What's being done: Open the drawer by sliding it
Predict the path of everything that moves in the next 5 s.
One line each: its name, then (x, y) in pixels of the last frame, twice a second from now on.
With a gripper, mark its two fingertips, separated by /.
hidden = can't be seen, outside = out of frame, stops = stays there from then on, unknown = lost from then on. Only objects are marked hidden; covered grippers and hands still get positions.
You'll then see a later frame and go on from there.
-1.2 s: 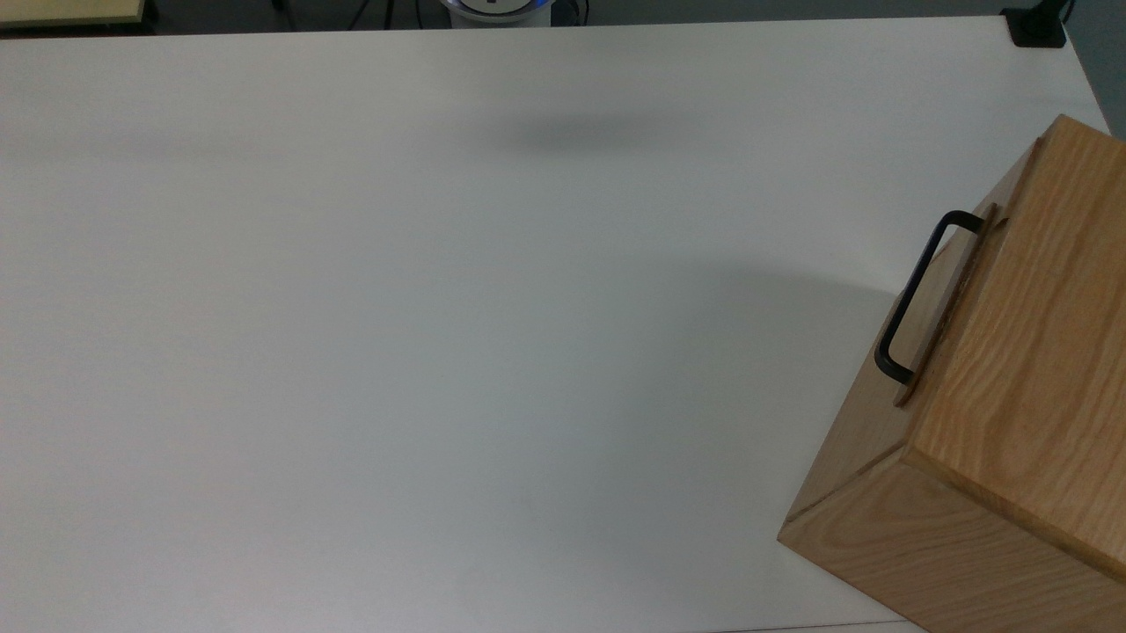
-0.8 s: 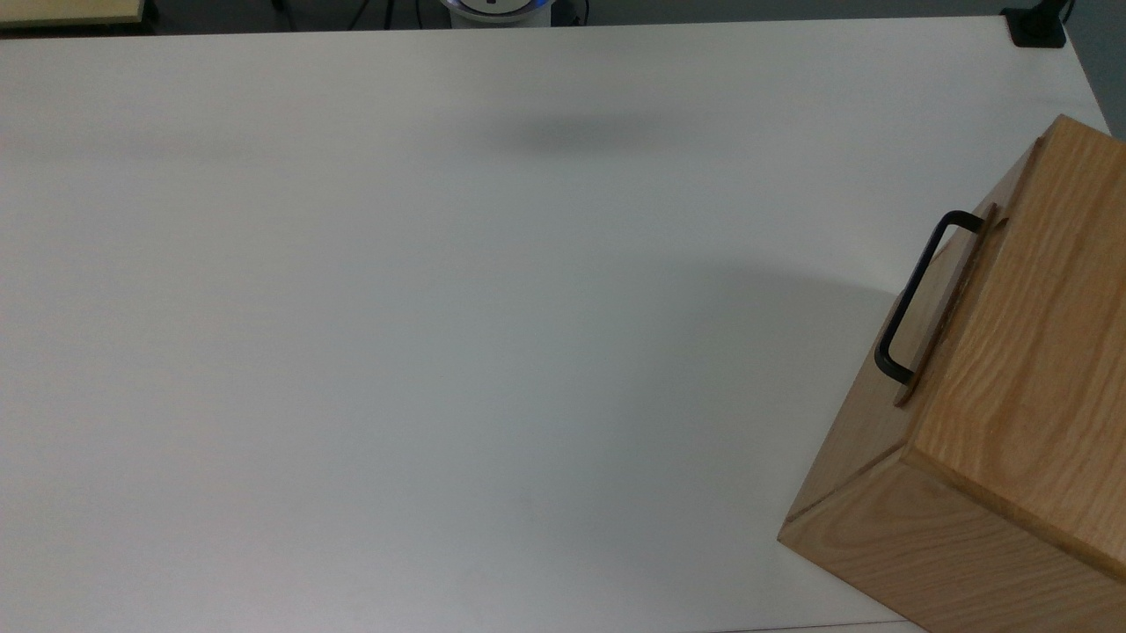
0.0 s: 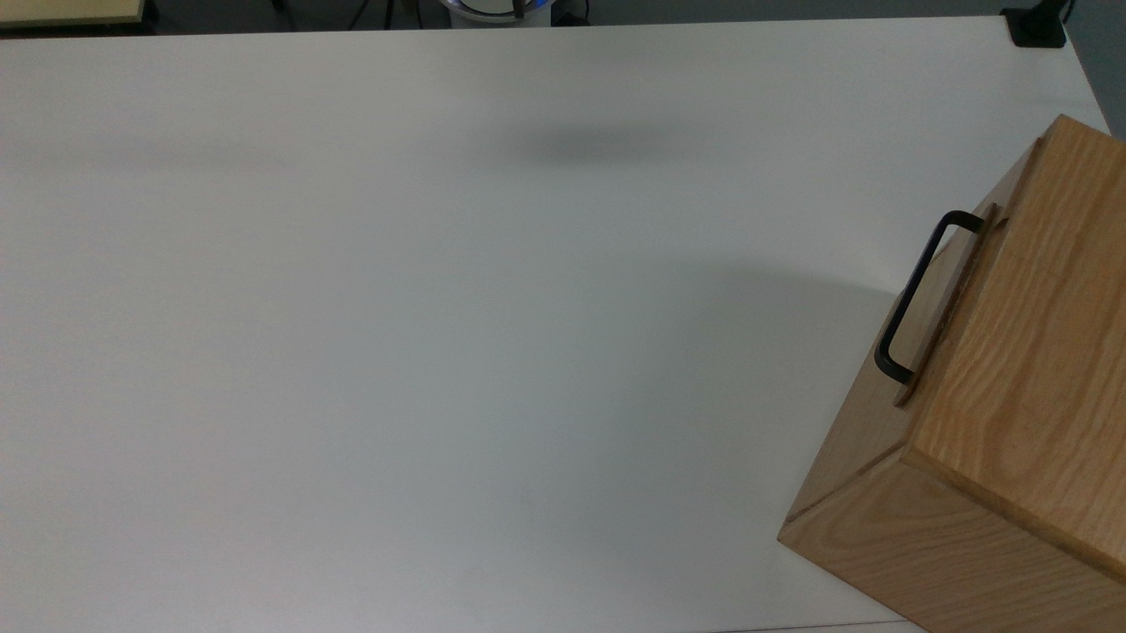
wooden drawer with black handle: (1096, 390) (1096, 390) (1096, 390) (1096, 390) (1096, 390) (1074, 381) (981, 340) (844, 279) (784, 253) stops
gripper: (413, 11)/(513, 14) (559, 143)/(656, 149) (764, 265)/(858, 274) (874, 259)/(975, 258) (921, 277)/(982, 274) (921, 279)/(977, 277) (818, 226)/(868, 226) (666, 159)/(709, 158) (598, 139)/(647, 138) (488, 99)/(574, 103) (340, 42)/(438, 50)

